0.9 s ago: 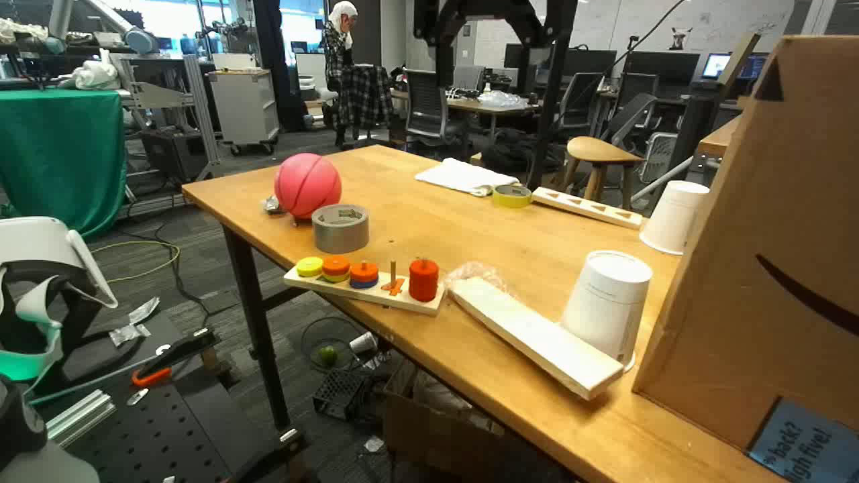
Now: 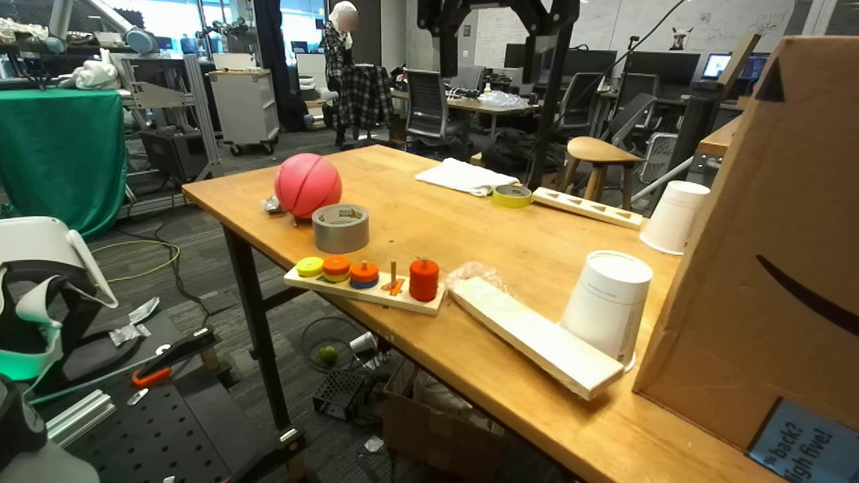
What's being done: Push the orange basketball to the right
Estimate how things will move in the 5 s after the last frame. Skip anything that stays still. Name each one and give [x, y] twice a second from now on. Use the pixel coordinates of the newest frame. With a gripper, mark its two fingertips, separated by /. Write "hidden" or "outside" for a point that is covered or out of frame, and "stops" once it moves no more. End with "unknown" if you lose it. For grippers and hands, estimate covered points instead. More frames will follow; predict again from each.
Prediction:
pinkish-orange basketball: [307, 186] [307, 186] [307, 186] [307, 186] [307, 186] [307, 186] [307, 186] [325, 188] [361, 191] [398, 194] [417, 210]
gripper: [531, 84]/[454, 80] [518, 90]/[444, 86] [419, 91]/[359, 90] [328, 102]/[276, 89] [281, 131]/[231, 108] [242, 145]/[189, 123] [247, 164]/[194, 148] [265, 184]/[214, 171] [369, 131]/[317, 126] [354, 125]/[302, 125] [302, 162]/[252, 160]

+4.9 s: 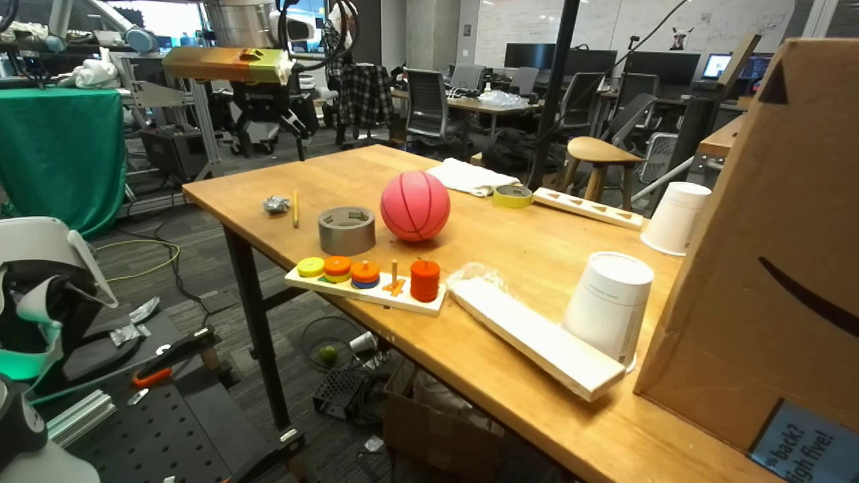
pinkish-orange basketball: [415, 205] [433, 235] [450, 223] [434, 225] [426, 229] [434, 229] [439, 224] [452, 220] [490, 216] [544, 222] [582, 239]
gripper: [303, 158]/[252, 156] [328, 199]/[279, 194] [351, 208]/[300, 204] [351, 200]/[296, 197] [358, 212]/[299, 208] [369, 227]/[308, 222] [392, 217]/[333, 213] [418, 209]/[361, 204] [502, 170]/[449, 172] [507, 139]/[457, 148] [443, 131]/[394, 135]

